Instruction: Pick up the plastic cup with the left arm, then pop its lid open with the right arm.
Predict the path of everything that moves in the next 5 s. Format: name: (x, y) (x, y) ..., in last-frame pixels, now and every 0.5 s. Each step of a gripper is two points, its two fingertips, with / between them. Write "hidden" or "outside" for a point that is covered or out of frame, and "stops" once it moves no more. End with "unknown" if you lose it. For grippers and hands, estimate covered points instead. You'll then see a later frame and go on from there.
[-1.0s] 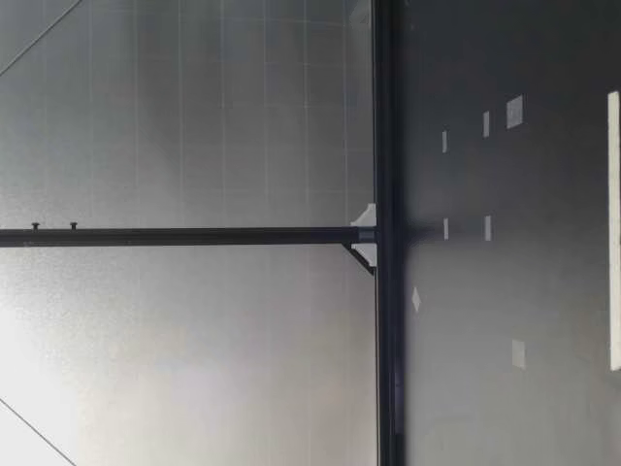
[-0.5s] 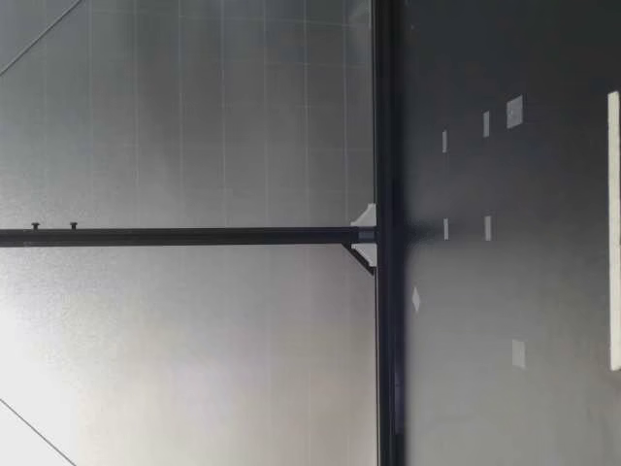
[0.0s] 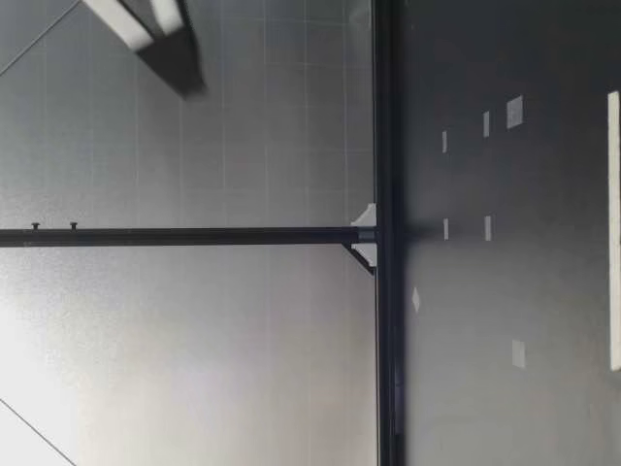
right gripper: (193, 92)/(197, 94) (360, 250)/(363, 249) (438, 319)/(436, 315) (549, 356)/(542, 351) (609, 383)/(600, 377) (619, 393)/(613, 386) (619, 395)/(616, 388) (619, 398)/(619, 390) (619, 395)/(619, 388) (619, 392)/(619, 384) (619, 388)/(619, 381)

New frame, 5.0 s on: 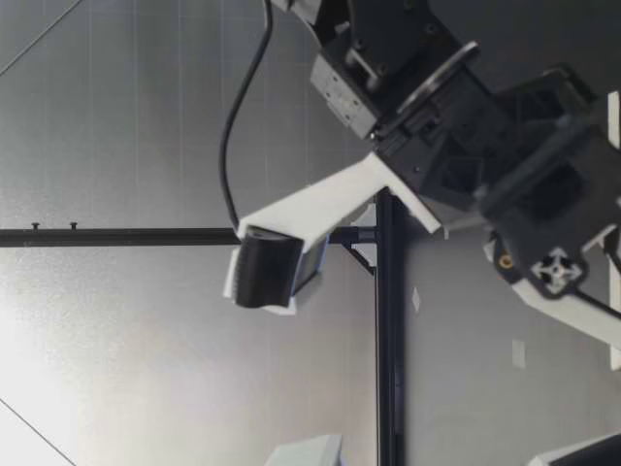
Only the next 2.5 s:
clear plastic cup: hidden hidden (347, 323) (319, 328) (285, 345) (314, 345)
clear plastic lid: hidden hidden (325, 311) (298, 317) (256, 342) hidden
right gripper: (619, 388)/(619, 381) (428, 299)/(474, 301) (236, 210)/(326, 221) (281, 256)/(364, 261) (167, 271)/(274, 292) (150, 243)/(216, 261)
left gripper: outside outside (388, 320)/(363, 314) (362, 325)/(339, 318) (327, 324)/(306, 317) (354, 332)/(332, 325)

